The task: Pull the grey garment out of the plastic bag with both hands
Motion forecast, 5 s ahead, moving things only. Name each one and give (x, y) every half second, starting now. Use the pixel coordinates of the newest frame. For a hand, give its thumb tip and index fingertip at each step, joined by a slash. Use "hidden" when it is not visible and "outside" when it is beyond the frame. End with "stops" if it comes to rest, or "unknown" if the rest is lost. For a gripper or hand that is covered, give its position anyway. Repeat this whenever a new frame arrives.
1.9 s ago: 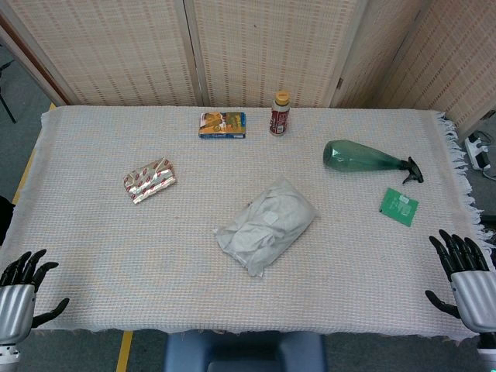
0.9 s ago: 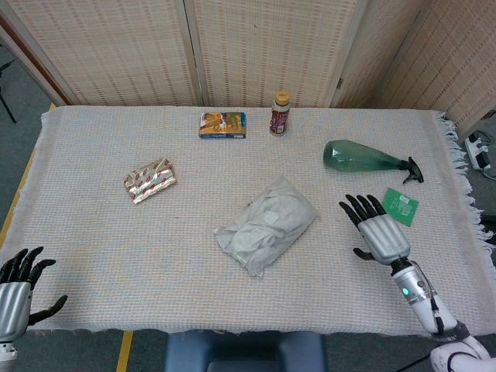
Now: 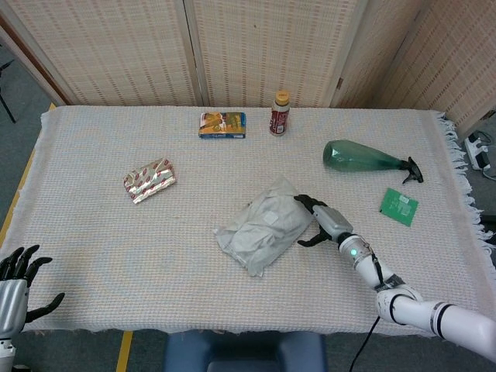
grey garment: (264, 227) (253, 234) (235, 243) (227, 246) (224, 248) (224, 248) (224, 248) (224, 248) (225, 248) (226, 246) (228, 243)
translucent plastic bag: (265, 226) (253, 233) (236, 241) (228, 245) (225, 246) (225, 246) (225, 246) (225, 246) (226, 246) (227, 245) (228, 242)
left robot hand: (64, 294)/(52, 259) (64, 295)/(53, 260) (65, 297)/(54, 262) (75, 301)/(67, 267) (103, 304)/(96, 279) (151, 306)/(145, 296) (187, 308)/(183, 302) (202, 303)/(200, 297) (209, 301)/(206, 294) (212, 297)/(208, 291) (212, 291)/(209, 286)
right robot hand: (298, 242)/(295, 198) (280, 254)/(274, 208) (263, 260)/(257, 212) (279, 254)/(274, 204) (345, 262)/(346, 210) (394, 272)/(400, 218) (399, 275)/(405, 221) (401, 274)/(407, 221) (404, 274)/(410, 220) stops

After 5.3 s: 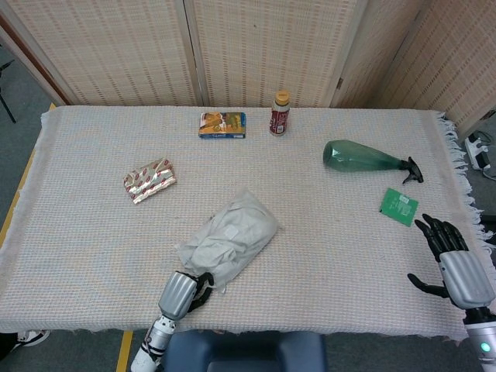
grey garment: (229, 241) (228, 241) (226, 242) (223, 243) (222, 243) (222, 242) (221, 240) (224, 239) (222, 235) (197, 239) (179, 248)
translucent plastic bag: (229, 240) (229, 240) (226, 241) (224, 242) (224, 242) (223, 241) (222, 239) (226, 237) (238, 229) (265, 223) (292, 223)
left robot hand: (211, 288)/(212, 284) (208, 288)/(209, 284) (196, 289)/(198, 284) (190, 287)/(192, 283) (188, 284)/(190, 280) (186, 282)/(188, 278) (183, 279)/(185, 275) (180, 277)/(182, 273) (154, 265)/(156, 261) (95, 256)/(97, 252) (52, 254)/(53, 250)
right robot hand: (408, 274)/(415, 220) (403, 273)/(409, 220) (384, 266)/(387, 214) (324, 249)/(319, 213) (286, 248)/(284, 228) (275, 242)/(276, 232) (272, 235)/(276, 234) (277, 233)/(281, 234) (291, 228)/(296, 229) (317, 223)/(323, 223) (345, 221)/(351, 221)

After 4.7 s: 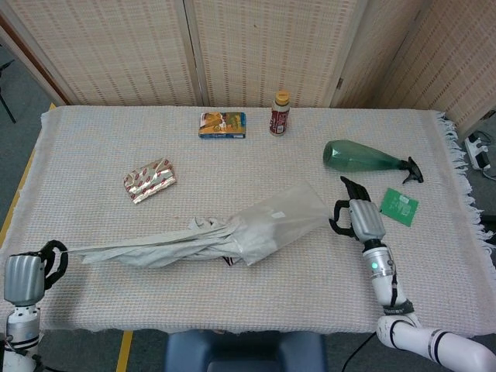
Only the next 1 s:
grey garment: (180, 243) (178, 251) (184, 254)
translucent plastic bag: (279, 221) (301, 224) (314, 231)
left robot hand: (65, 253)/(66, 250) (43, 254)/(44, 250) (66, 264)/(52, 248)
right robot hand: (330, 220)/(336, 220) (356, 222)/(361, 222) (383, 235)/(392, 198)

